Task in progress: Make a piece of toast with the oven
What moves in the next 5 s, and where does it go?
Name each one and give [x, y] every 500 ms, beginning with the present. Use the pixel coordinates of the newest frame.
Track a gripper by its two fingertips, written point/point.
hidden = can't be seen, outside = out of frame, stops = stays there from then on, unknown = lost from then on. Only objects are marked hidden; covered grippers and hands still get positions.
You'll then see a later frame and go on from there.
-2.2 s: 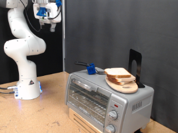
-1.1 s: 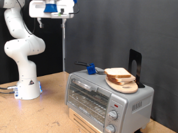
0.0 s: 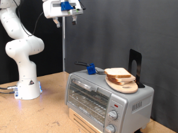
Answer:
glass toaster oven door: [87, 100] [87, 100] [87, 100] [87, 100] [87, 100] [87, 100] [87, 100] [86, 100] [83, 102] [79, 107] [78, 108]
gripper: [60, 27]/[73, 25] [61, 34]/[73, 27] [62, 43]/[75, 35] [64, 51]/[78, 44] [64, 64]/[78, 55] [65, 73]/[79, 64] [64, 79]/[78, 71] [65, 88]/[79, 81] [55, 91]/[70, 84] [45, 100]/[62, 94] [45, 103]/[63, 97]

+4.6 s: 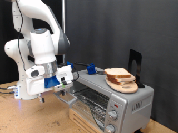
glass toaster oven door: [78, 108] [78, 108] [77, 109] [77, 109] [77, 109] [76, 110] [74, 115] [72, 120] [70, 124] [69, 125] [68, 126]
gripper: [45, 101]/[62, 96] [45, 103]/[63, 97] [40, 106]/[58, 102] [40, 107]/[58, 102] [44, 105]/[62, 99] [43, 104]/[61, 99] [35, 111]/[55, 107] [30, 122]/[50, 119] [29, 130]/[49, 127] [25, 131]/[45, 128] [25, 130]/[44, 126]

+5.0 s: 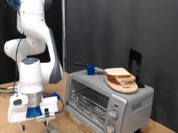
gripper: [25, 130]/[44, 126] [30, 124]/[48, 118] [39, 106]/[55, 95] [43, 89]/[58, 76] [50, 80]/[63, 67] [56, 66]/[68, 57] [62, 58]/[70, 51] [77, 43]/[80, 41] [79, 41]/[82, 39] [81, 39]/[82, 37] [81, 42]/[83, 40]

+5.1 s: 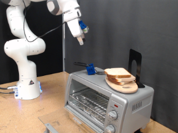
spatula with blue grip block: [93, 69] [93, 69] [93, 69] [93, 69] [93, 69] [93, 64] [93, 60] [94, 56] [91, 55] [77, 59] [70, 62]
gripper: [82, 44]/[84, 42] [87, 59]/[88, 55] [90, 67]/[90, 63] [91, 72]/[91, 67] [91, 72]/[91, 68] [91, 72]/[91, 69] [93, 66]/[93, 64] [92, 59]/[91, 56] [88, 57]/[90, 54] [71, 63]/[74, 60] [64, 64]/[67, 60]

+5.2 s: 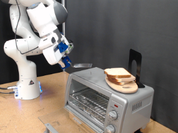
spatula with blue grip block: [69, 62] [76, 69] [82, 71] [86, 66] [87, 65] [90, 67] [94, 69] [99, 69] [103, 69] [105, 70] [105, 66]
slice of white bread: [117, 73] [117, 73] [117, 73] [118, 71] [120, 71] [123, 72] [124, 73] [125, 73] [125, 73] [125, 73] [124, 71]
gripper: [64, 66]/[67, 62] [71, 72]/[74, 68] [78, 75]/[80, 70] [82, 70]/[85, 66] [83, 69]/[86, 65] [86, 70]/[89, 66] [90, 73]/[92, 69] [95, 72]/[97, 68] [99, 73]/[101, 68] [102, 73]/[103, 68] [103, 70]/[104, 65]

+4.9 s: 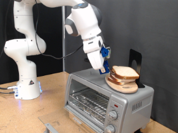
spatula with blue grip block: [107, 67] [99, 59] [92, 60] [78, 60] [68, 57] [60, 65] [50, 79] [46, 91] [47, 92] [55, 93] [67, 92]
slice of white bread: [125, 73] [118, 62] [111, 63] [97, 63] [86, 59] [77, 68] [67, 84] [62, 98] [63, 99] [73, 99] [84, 99]
gripper: [104, 71]/[105, 67] [96, 63]/[97, 59] [91, 63]/[93, 59] [74, 65]/[76, 61] [62, 61]/[65, 57] [56, 69]/[59, 64] [44, 83]/[49, 78] [41, 95]/[46, 90] [41, 96]/[46, 91] [50, 96]/[53, 91] [64, 95]/[65, 90]

